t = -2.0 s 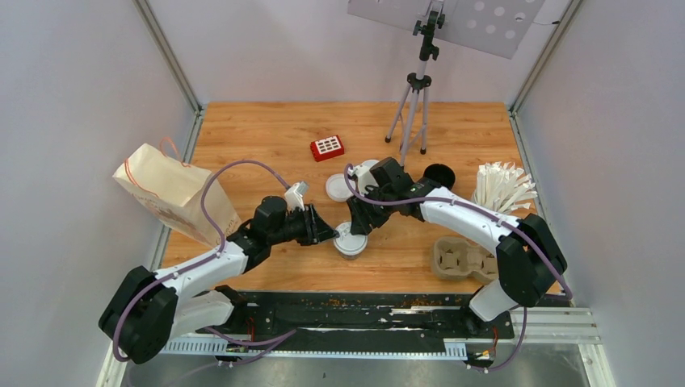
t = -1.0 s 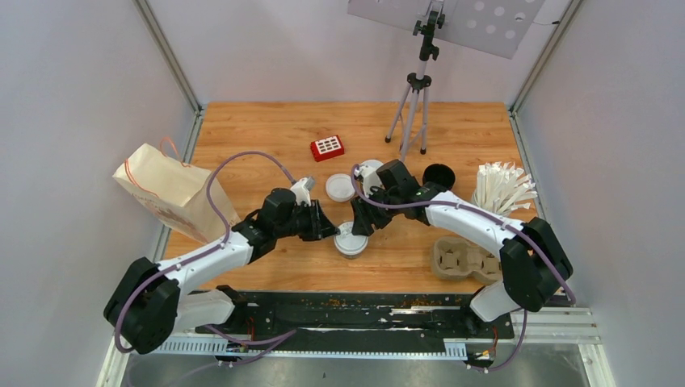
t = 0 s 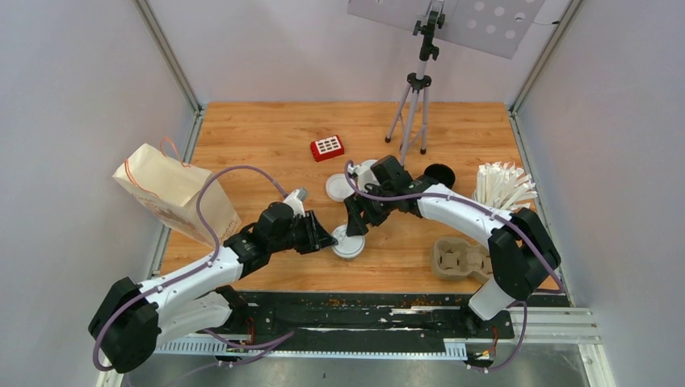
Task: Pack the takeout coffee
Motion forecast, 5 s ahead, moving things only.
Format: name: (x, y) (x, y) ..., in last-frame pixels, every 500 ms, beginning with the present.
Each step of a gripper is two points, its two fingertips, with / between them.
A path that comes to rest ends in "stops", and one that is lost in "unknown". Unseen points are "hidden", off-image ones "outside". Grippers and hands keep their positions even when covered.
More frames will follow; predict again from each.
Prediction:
robot's right gripper: (348, 234)/(361, 223) (346, 232)/(358, 220) (347, 230)/(360, 219) (356, 232)/(374, 229) (354, 235)/(364, 233) (354, 234)/(362, 230) (355, 232)/(362, 228) (356, 232)/(363, 228) (357, 232)/(364, 228) (359, 232)/(366, 228) (359, 232)/(370, 227)

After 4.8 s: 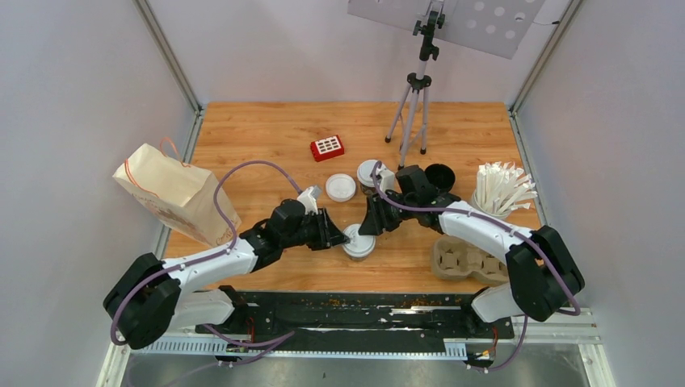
robot's left gripper: (344, 241)/(348, 240) (348, 249)/(353, 248) (345, 250)/(354, 248) (342, 245)/(357, 243) (338, 231)/(351, 231) (338, 240)/(350, 240) (342, 242)/(350, 241) (351, 241)/(355, 240) (344, 230)/(356, 230) (323, 198)/(349, 204) (292, 209)/(320, 217)
robot's right gripper: (359, 232)/(367, 228) (360, 223)/(376, 216) (370, 231)/(388, 224) (374, 240)/(392, 237) (370, 238)/(383, 236) (368, 235)/(376, 232) (367, 233)/(375, 229) (368, 231)/(375, 228) (368, 220)/(387, 213) (370, 224)/(395, 212) (359, 232)/(383, 215)

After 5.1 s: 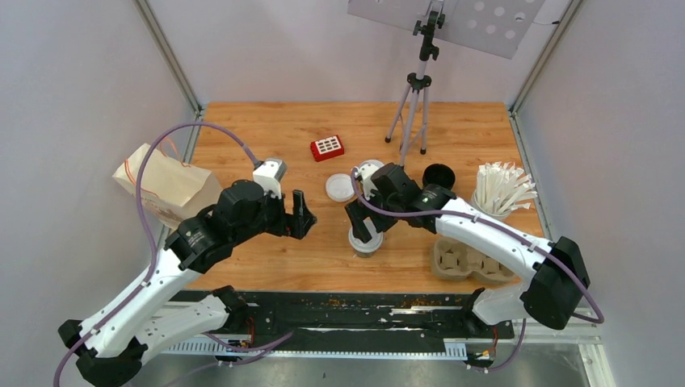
coffee cup with white lid: (366, 239) (366, 239) (366, 239) (370, 236) (374, 231) (402, 202) stops
robot's left gripper: (286, 211)/(315, 218) (276, 212)/(304, 217) (275, 213)/(304, 218) (274, 213)/(303, 217) (272, 212)/(301, 217) (270, 214)/(300, 218) (263, 215)/(294, 219) (253, 205)/(287, 209) (219, 174)/(255, 176) (187, 176)/(217, 177) (193, 184)/(213, 188)
robot's right gripper: (354, 235)/(378, 217) (353, 239)/(377, 219) (353, 241)/(376, 221) (354, 240)/(375, 222) (362, 231)/(383, 215) (391, 197)/(415, 189) (391, 191)/(417, 184) (389, 180)/(418, 172) (382, 200)/(411, 188) (380, 207)/(408, 197) (376, 214)/(401, 202)

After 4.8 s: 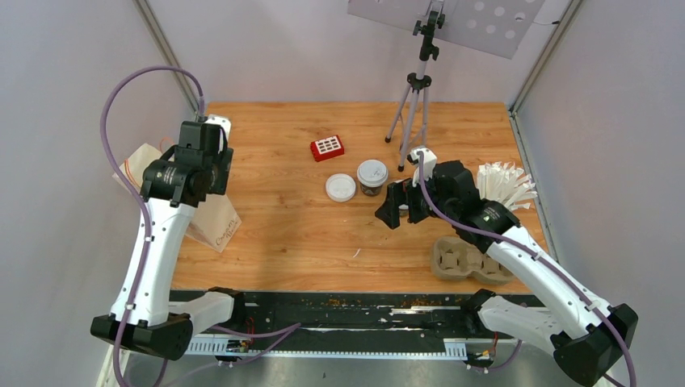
paper bag with orange handles: (178, 197) (186, 202) (202, 205) (239, 206) (254, 212) stops
robot's left gripper: (192, 179)/(213, 183) (201, 190)/(206, 191) (224, 188)/(224, 188) (252, 189)/(252, 189) (275, 198)/(275, 198) (276, 197)/(286, 199) (260, 181)/(290, 189) (255, 181)/(284, 188) (249, 201)/(276, 203) (240, 208)/(269, 210) (242, 206)/(271, 209)
robot's right gripper: (376, 213)/(402, 201) (376, 217)/(402, 204) (376, 221)/(402, 208) (400, 220)/(433, 218) (426, 230)/(459, 238) (428, 237)/(457, 245) (464, 230)/(486, 252) (470, 242)/(481, 264) (471, 250)/(479, 269) (475, 250)/(482, 267) (477, 247)/(483, 263)

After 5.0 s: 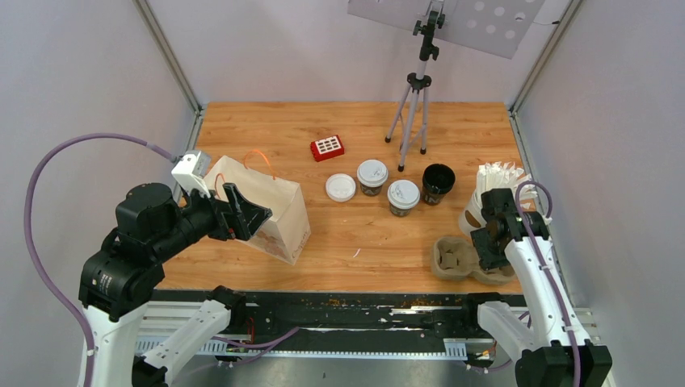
robot's left gripper: (242, 206)/(271, 209) (242, 207)/(270, 210) (241, 207)/(270, 210) (237, 211)/(266, 214) (236, 214)/(264, 216) (233, 216)/(262, 218) stops

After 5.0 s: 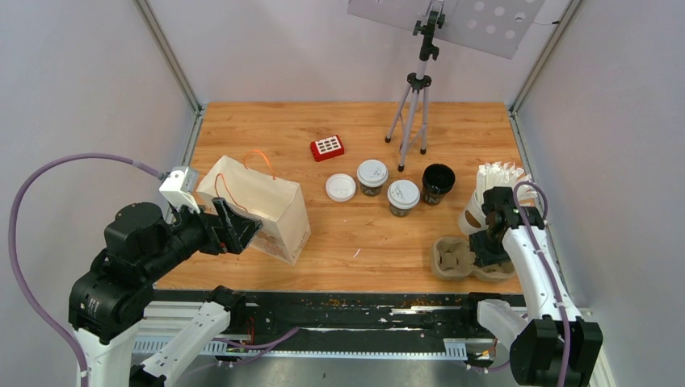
paper bag with orange handles: (257, 210) (257, 210) (257, 210) (257, 210) (257, 210) (257, 210) (257, 210) (257, 210) (262, 212) (289, 232) (289, 236)
cardboard cup carrier: (474, 259) (477, 257) (483, 252) (494, 237) (496, 213) (467, 186) (418, 176) (382, 170) (356, 169) (320, 163) (285, 169)
robot's left gripper: (232, 219)/(261, 221) (231, 219)/(261, 221) (228, 225)/(259, 227) (226, 231)/(257, 233) (213, 229)/(247, 229) (221, 216)/(250, 211) (232, 208)/(249, 205) (230, 211)/(252, 204) (247, 204)/(247, 204) (259, 214)/(259, 214) (264, 211)/(264, 211)
robot's right gripper: (473, 252)/(477, 263) (477, 251)/(480, 261) (483, 246)/(486, 256) (498, 234)/(501, 245) (504, 207)/(510, 218) (460, 176)/(468, 184) (409, 171)/(418, 175) (377, 170)/(387, 171) (350, 170)/(360, 168) (311, 163)/(322, 160) (280, 169)/(291, 167)

